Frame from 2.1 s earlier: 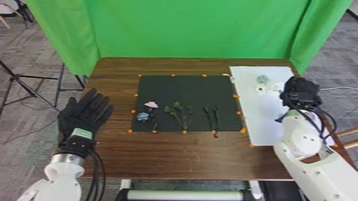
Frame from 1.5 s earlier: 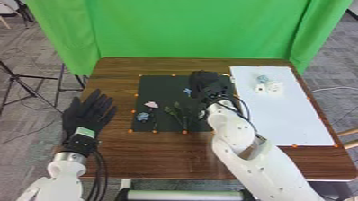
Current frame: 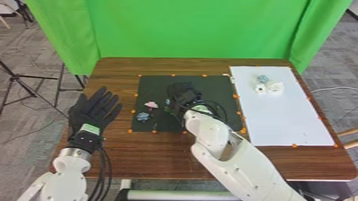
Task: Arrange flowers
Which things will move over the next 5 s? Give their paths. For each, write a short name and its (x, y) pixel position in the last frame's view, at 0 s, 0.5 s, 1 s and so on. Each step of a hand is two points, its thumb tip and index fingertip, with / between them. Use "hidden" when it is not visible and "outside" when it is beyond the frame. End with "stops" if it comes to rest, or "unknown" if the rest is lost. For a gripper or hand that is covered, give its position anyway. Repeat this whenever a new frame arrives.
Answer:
left hand: (82, 94)/(104, 87) (83, 93)/(104, 85) (72, 83)/(95, 74) (68, 77)/(92, 68) (69, 80)/(93, 71) (75, 80)/(98, 72) (76, 82)/(99, 74) (77, 78)/(100, 70) (78, 74)/(101, 66) (78, 71)/(102, 63) (76, 73)/(100, 66)
right hand: (171, 108)/(169, 100) (173, 107)/(172, 99) (195, 89)/(197, 75) (241, 72)/(248, 60) (260, 85)/(264, 76) (253, 97)/(251, 92) (251, 102)/(248, 98) (253, 101)/(251, 96) (256, 99)/(254, 94) (256, 97)/(254, 91) (246, 89)/(244, 83)

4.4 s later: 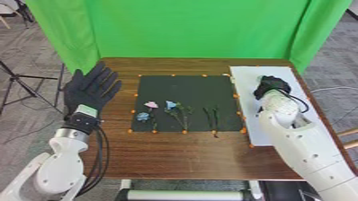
small white flower head: hidden hidden hidden (204, 82) hidden hidden (190, 107) stops
large white flower head: hidden hidden hidden (277, 87) (277, 87) (277, 87) (277, 87) (277, 87) (277, 87) (277, 87) (264, 86)
left hand: (78, 70)/(102, 63) (77, 73)/(100, 65) (75, 75)/(99, 68) (76, 77)/(100, 69) (78, 79)/(102, 72) (78, 80)/(101, 73) (77, 82)/(99, 74) (74, 83)/(96, 75) (74, 85)/(96, 76) (77, 87)/(98, 78) (77, 88)/(99, 80)
right hand: (258, 98)/(256, 92) (248, 91)/(246, 85) (239, 83)/(236, 77) (213, 86)/(211, 79) (196, 100)/(194, 93) (190, 109)/(188, 102) (189, 110)/(187, 101) (198, 100)/(196, 88) (226, 93)/(223, 82) (263, 93)/(260, 87) (266, 91)/(262, 86)

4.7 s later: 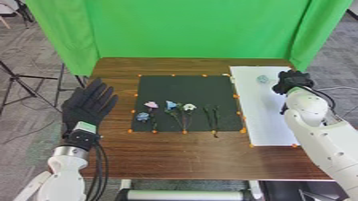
large white flower head: (277, 87) (256, 86) (234, 85) (213, 84) (212, 98) (212, 106) stops
left hand: (78, 88)/(99, 79) (77, 89)/(99, 80) (77, 90)/(98, 81) (76, 90)/(98, 83) (76, 90)/(98, 81) (74, 89)/(95, 80) (68, 88)/(89, 79) (69, 88)/(89, 78) (77, 85)/(98, 76) stops
right hand: (278, 93)/(274, 88) (258, 90)/(254, 84) (237, 87)/(233, 80) (217, 84)/(213, 75) (215, 97)/(211, 88) (215, 105)/(210, 95) (216, 106)/(213, 94) (223, 93)/(227, 77) (247, 81)/(255, 66) (260, 86)/(261, 74) (263, 90)/(262, 82)

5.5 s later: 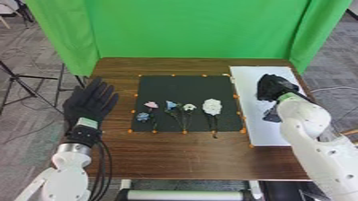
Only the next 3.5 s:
left hand: (78, 87)/(98, 78) (74, 88)/(95, 78) (70, 89)/(91, 78) (66, 90)/(89, 79) (63, 90)/(88, 79) (61, 91)/(86, 80) (58, 92)/(84, 81) (56, 93)/(82, 82)
right hand: (260, 99)/(259, 92) (246, 107)/(245, 99) (232, 116)/(232, 107) (225, 119)/(227, 110) (223, 117)/(229, 110) (231, 105)/(240, 93) (242, 90)/(254, 71) (250, 78)/(265, 54)

